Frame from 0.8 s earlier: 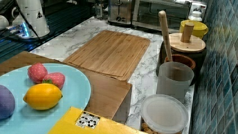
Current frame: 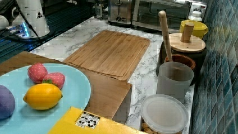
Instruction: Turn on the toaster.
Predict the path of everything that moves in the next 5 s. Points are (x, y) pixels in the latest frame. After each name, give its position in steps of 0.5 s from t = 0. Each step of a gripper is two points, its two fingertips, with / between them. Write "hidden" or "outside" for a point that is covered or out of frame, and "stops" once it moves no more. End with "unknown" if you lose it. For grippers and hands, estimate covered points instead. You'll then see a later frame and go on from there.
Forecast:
toaster lever: (118, 4) (118, 4) (118, 4) (118, 4) (118, 4) (118, 4) (118, 4) (118, 4) (118, 8) (118, 12) (118, 14)
robot gripper: outside outside outside outside outside outside outside outside (117, 6)/(120, 6) (117, 11)/(120, 11) (117, 13)/(120, 13)

